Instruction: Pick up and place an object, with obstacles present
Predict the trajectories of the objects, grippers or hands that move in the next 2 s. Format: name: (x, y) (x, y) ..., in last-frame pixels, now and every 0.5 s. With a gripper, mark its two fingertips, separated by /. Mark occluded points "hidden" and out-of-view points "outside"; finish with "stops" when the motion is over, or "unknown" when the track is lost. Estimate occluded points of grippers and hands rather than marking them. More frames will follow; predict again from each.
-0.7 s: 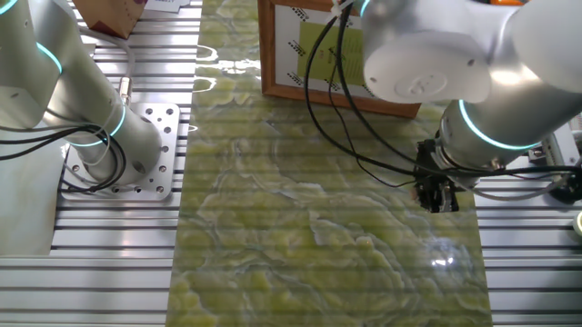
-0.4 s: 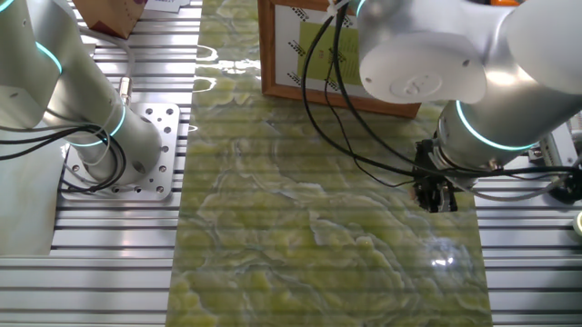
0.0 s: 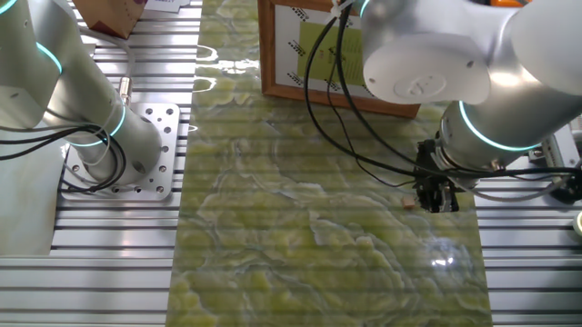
gripper: (418, 188)/(420, 198) (419, 188)/(421, 199) (428, 184)/(430, 193) (435, 181)/(435, 181) (436, 179)/(436, 179)

